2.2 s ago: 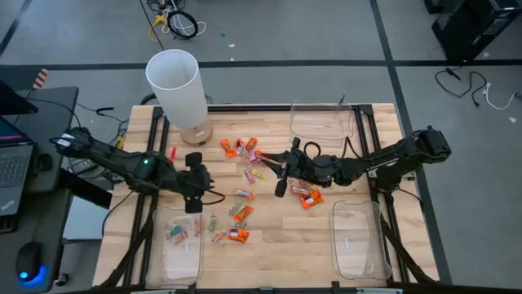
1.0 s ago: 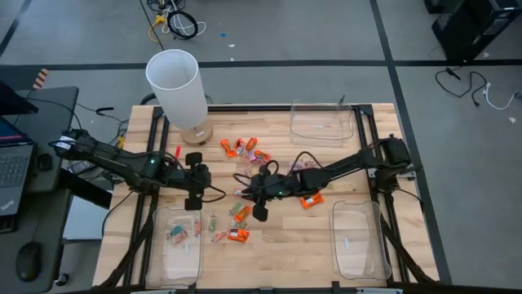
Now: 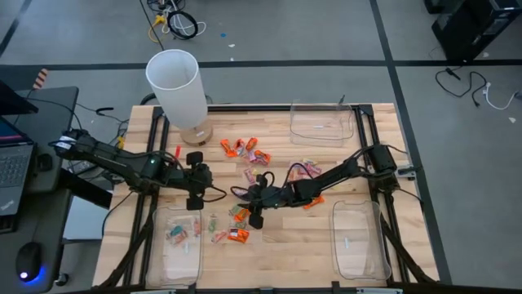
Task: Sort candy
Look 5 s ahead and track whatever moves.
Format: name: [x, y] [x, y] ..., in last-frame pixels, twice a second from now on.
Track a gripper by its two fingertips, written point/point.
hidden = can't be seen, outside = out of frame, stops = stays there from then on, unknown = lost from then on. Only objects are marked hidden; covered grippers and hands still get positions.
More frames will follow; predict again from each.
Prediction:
green candy in clear wrapper: [235, 209] [235, 209] [236, 208] [238, 208] [239, 196] [241, 182] [242, 167] [242, 166] [242, 166] [241, 165] [231, 173]
robot's left gripper: [212, 180]/[213, 185] [212, 180]/[212, 185] [212, 180]/[213, 185] [213, 180]/[213, 185] [218, 187]/[218, 191] [230, 187]/[230, 193] [234, 172]/[236, 180] [237, 163]/[239, 171] [246, 171]/[247, 176] [246, 174]/[246, 174] [237, 177]/[237, 177]
robot's right gripper: [238, 205]/[239, 198] [239, 209]/[241, 202] [241, 206]/[243, 200] [242, 204]/[242, 204] [237, 197]/[237, 197] [250, 170]/[250, 170] [250, 164]/[250, 164] [248, 164]/[248, 164] [247, 164]/[247, 164] [248, 164]/[248, 164] [260, 162]/[264, 158]

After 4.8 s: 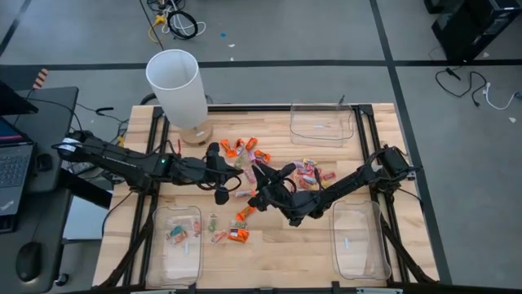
green candy in clear wrapper: [240, 163] [218, 189] hidden hidden hidden hidden hidden hidden hidden hidden hidden
robot's left gripper: [243, 171]/[243, 171] [217, 197]/[217, 197] [181, 215]/[181, 215] [166, 230]/[166, 230] [161, 253]/[161, 253] [160, 264]/[160, 264] [155, 269]/[155, 269] [153, 270]/[153, 270] [155, 267]/[155, 267] [154, 260]/[154, 263] [168, 257]/[168, 259]
robot's right gripper: [253, 165]/[257, 161] [261, 160]/[265, 156] [261, 156]/[266, 153] stops

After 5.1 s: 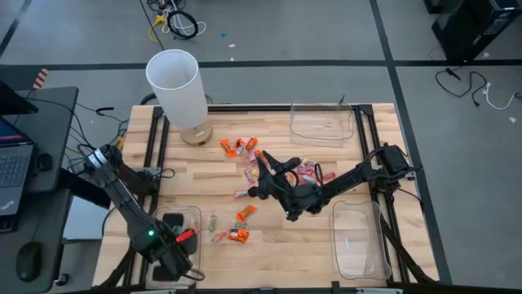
robot's left gripper: [176, 247]/[175, 250] [206, 202]/[205, 204] [208, 189]/[207, 192] [210, 194]/[210, 196] [210, 188]/[210, 191] [205, 170]/[206, 173] stops
robot's right gripper: [257, 156]/[262, 152] [241, 169]/[245, 164] [231, 183]/[234, 177] [225, 199]/[225, 194] [224, 201]/[224, 196] [213, 212]/[213, 206] [216, 218]/[215, 213] stops

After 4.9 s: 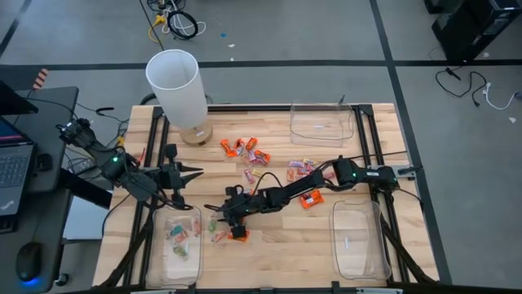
robot's left gripper: [203, 169]/[204, 172] [203, 169]/[204, 172] [203, 169]/[204, 172] [203, 169]/[204, 172] [204, 170]/[204, 173] [209, 212]/[209, 214] [221, 216]/[221, 216] [221, 214]/[221, 214] [221, 214]/[221, 214] [218, 213]/[218, 213] [210, 211]/[210, 211]
robot's right gripper: [218, 221]/[217, 213] [217, 218]/[217, 215] [218, 216]/[218, 216] [215, 214]/[215, 214] [214, 215]/[214, 215] [248, 198]/[248, 198] [262, 190]/[262, 190] [261, 189]/[261, 189] stops

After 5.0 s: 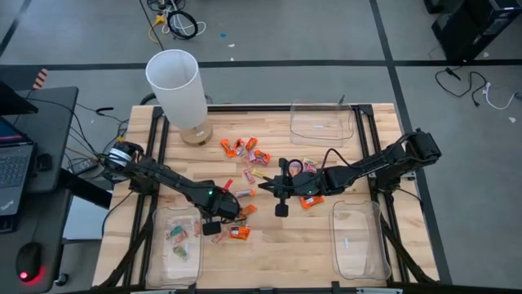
robot's left gripper: [210, 211]/[210, 211] [213, 214]/[213, 214] [212, 215]/[212, 215] [214, 213]/[214, 213] [222, 197]/[222, 197] [223, 190]/[223, 190] [225, 188]/[225, 188] [225, 185]/[227, 188] [216, 189]/[222, 193] [223, 191]/[229, 195] [220, 191]/[226, 195]

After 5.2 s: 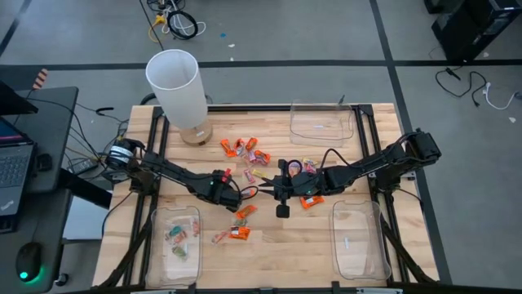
robot's left gripper: [219, 192]/[225, 195] [224, 194]/[224, 194] [229, 196]/[229, 196] [226, 200]/[226, 200] [215, 209]/[215, 209] [198, 225]/[198, 225] [179, 245]/[179, 245] [186, 255]/[186, 255] [191, 255]/[191, 255] stops

